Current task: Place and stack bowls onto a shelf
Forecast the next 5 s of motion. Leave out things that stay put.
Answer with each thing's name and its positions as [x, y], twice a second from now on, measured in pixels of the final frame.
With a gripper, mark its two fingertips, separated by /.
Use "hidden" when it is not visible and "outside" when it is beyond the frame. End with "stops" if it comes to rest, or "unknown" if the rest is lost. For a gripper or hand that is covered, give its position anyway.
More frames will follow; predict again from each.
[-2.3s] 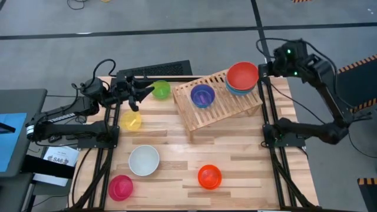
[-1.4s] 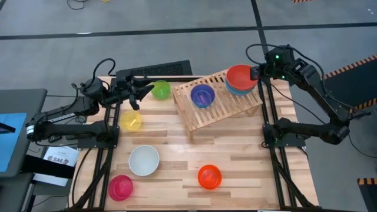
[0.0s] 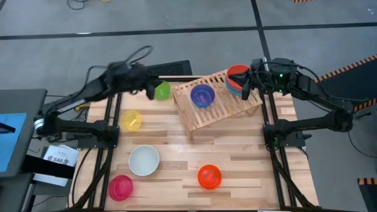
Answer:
green translucent bowl: [160, 90] [160, 90] [160, 90] [156, 89] [151, 88] [165, 81] [185, 81] [200, 90] [202, 92] [203, 95] [203, 95]
robot's left gripper: [159, 77]/[162, 81] [159, 91]/[161, 95] [158, 93]/[159, 98] [158, 93]/[158, 94] [156, 95]/[156, 95] [157, 87]/[157, 87] [186, 95]/[186, 95] [198, 99]/[198, 99] [198, 99]/[198, 99] [201, 92]/[199, 99] [184, 91]/[184, 91]

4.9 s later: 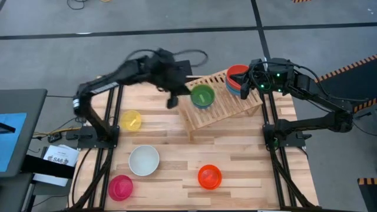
white bowl: [144, 160] [144, 160] [144, 160] [144, 160] [144, 160] [144, 160] [148, 157] [164, 144] [182, 131] [191, 128] [197, 126]
robot's left gripper: [190, 93]/[190, 94] [156, 92]/[156, 92] [152, 92]/[152, 92] [151, 116]/[150, 123] [141, 139]/[141, 146] [142, 143]/[143, 150] [146, 147]/[146, 148] [163, 126]/[163, 126] [176, 114]/[176, 114] [182, 113]/[182, 113] [186, 113]/[187, 113]
robot's right gripper: [230, 76]/[230, 76] [228, 81]/[229, 80] [227, 81]/[227, 80] [225, 81]/[226, 80] [225, 81]/[226, 81] [226, 83]/[226, 83] [226, 85]/[226, 84] [211, 112]/[211, 111] [204, 127]/[206, 124] [200, 123]/[204, 118] [204, 117]/[206, 115]

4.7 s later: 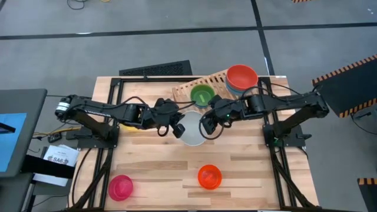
white bowl: [192, 128] [200, 124] [209, 120] [219, 106] [231, 88] [242, 71] stops
robot's left gripper: [185, 114]/[185, 114] [189, 112]/[190, 113] [179, 100]/[181, 106] [165, 89]/[166, 97] [172, 92]/[173, 100] [172, 92]/[173, 100] [173, 93]/[175, 100] [174, 93]/[176, 101] [174, 93]/[176, 101] [174, 88]/[176, 96] [174, 88]/[176, 95]
robot's right gripper: [200, 120]/[205, 116] [206, 116]/[206, 115] [213, 114]/[213, 114] [245, 69]/[245, 69] [258, 64]/[259, 64] [253, 65]/[253, 65] [255, 66]/[257, 65] [256, 63]/[260, 62] [258, 59]/[263, 57] [254, 62]/[254, 62] [254, 59]/[254, 59]

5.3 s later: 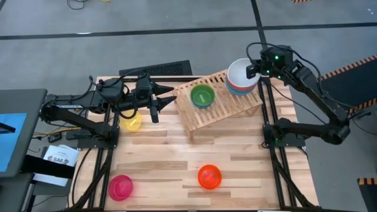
yellow translucent bowl: [131, 121] [131, 121] [131, 121] [131, 121] [131, 121] [131, 121] [131, 121] [137, 120] [162, 89] [199, 90] [201, 90]
robot's left gripper: [174, 88]/[176, 96] [174, 89]/[176, 97] [173, 88]/[176, 97] [169, 90]/[170, 98] [164, 110]/[164, 117] [139, 122]/[142, 126] [133, 125]/[137, 130] [143, 127]/[143, 127] [163, 99]/[163, 99] [195, 102]/[195, 102] [197, 99]/[197, 99]
robot's right gripper: [251, 61]/[251, 61] [252, 64]/[252, 64] [247, 63]/[247, 63] [227, 76]/[227, 76] [224, 82]/[225, 80] [223, 83]/[223, 82] [223, 84]/[223, 82] [223, 84]/[223, 82] [223, 83]/[223, 82] [223, 78]/[224, 76] [223, 77]/[224, 76]

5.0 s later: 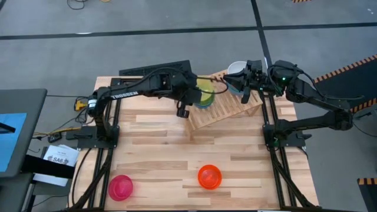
orange bowl: [210, 177] [210, 177] [210, 177] [210, 177] [210, 177] [210, 177] [210, 177] [207, 180] [202, 166] [201, 124] [203, 86]
robot's left gripper: [197, 99]/[197, 99] [198, 93]/[197, 101] [185, 85]/[184, 93] [154, 89]/[154, 96] [148, 87]/[149, 95] stops
robot's right gripper: [223, 77]/[224, 76] [223, 77]/[224, 76] [223, 79]/[223, 77] [223, 79]/[223, 78] [222, 83]/[222, 82] [223, 151]/[226, 146] [219, 174]/[222, 168] [213, 175]/[216, 172] [211, 164]/[211, 164] [204, 121]/[204, 121] [215, 82]/[215, 82]

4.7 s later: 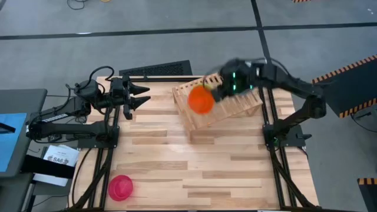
orange bowl: [201, 100] [203, 88] [203, 94] stops
pink bowl: [121, 188] [121, 188] [121, 188] [121, 188] [121, 188] [121, 188] [121, 188] [121, 188] [135, 170] [153, 148] [167, 131]
robot's left gripper: [149, 89]/[150, 96] [149, 89]/[150, 96] [149, 89]/[150, 96] [151, 90]/[152, 97] [159, 91]/[160, 98] [163, 98]/[163, 104] [143, 144]/[142, 150] [127, 169]/[126, 176] [124, 172]/[123, 179] [133, 173]/[133, 173] [164, 108]/[164, 108]
robot's right gripper: [212, 96]/[212, 96] [217, 84]/[217, 84] [214, 88]/[217, 86] [217, 96]/[221, 92] [219, 110]/[221, 106] stops

